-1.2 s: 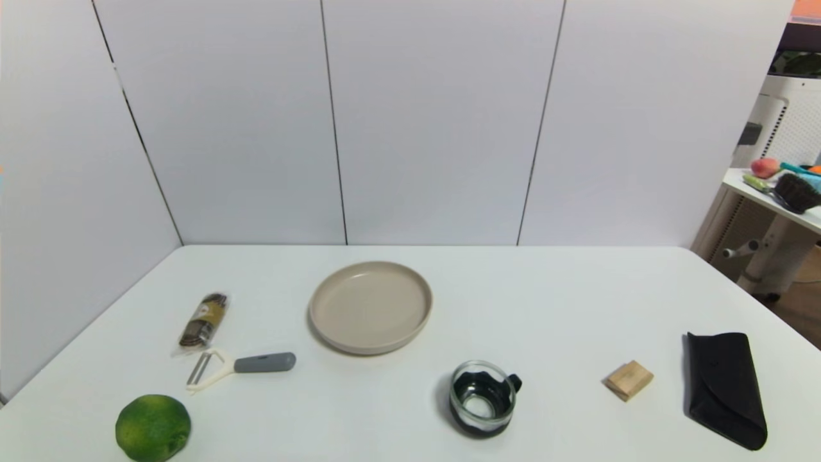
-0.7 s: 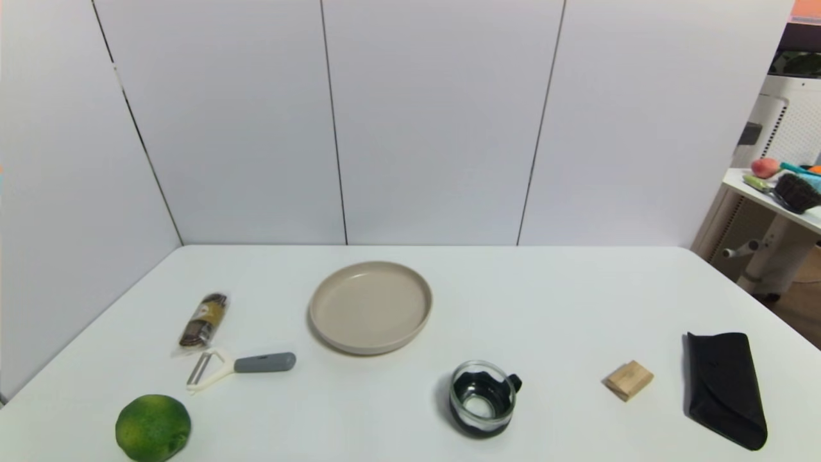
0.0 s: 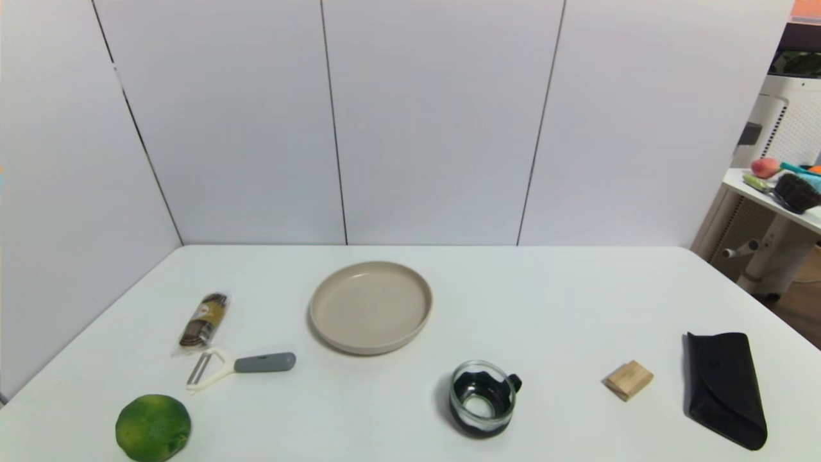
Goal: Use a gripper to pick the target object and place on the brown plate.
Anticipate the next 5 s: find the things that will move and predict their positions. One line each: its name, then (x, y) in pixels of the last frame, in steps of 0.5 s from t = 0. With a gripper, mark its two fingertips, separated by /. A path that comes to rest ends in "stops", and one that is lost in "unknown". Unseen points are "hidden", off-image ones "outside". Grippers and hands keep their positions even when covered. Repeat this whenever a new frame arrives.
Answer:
wrapped snack bar: (203, 322) (203, 322) (202, 322) (201, 322) (201, 322) (202, 321) (233, 289) (303, 267) (368, 287) (376, 309) (376, 309)
black robot gripper: outside (80, 326)/(26, 341) (160, 300)/(98, 304) (223, 293)/(156, 291) (228, 317)/(172, 317) (218, 325)/(188, 323) (241, 297)/(222, 294) (308, 279)/(289, 275) (373, 289)/(347, 286) (366, 286)/(324, 283) (296, 313)/(240, 303)

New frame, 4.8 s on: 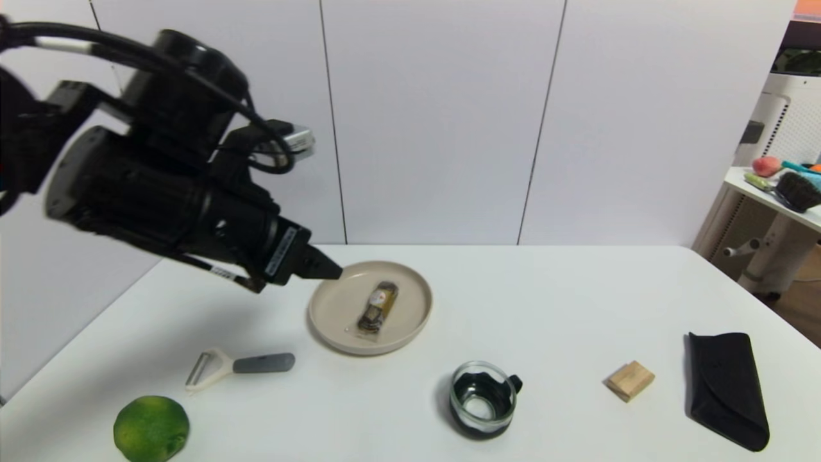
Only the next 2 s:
black robot gripper: (341, 273)/(294, 269) (228, 373)/(160, 353) (113, 461)/(35, 441) outside outside

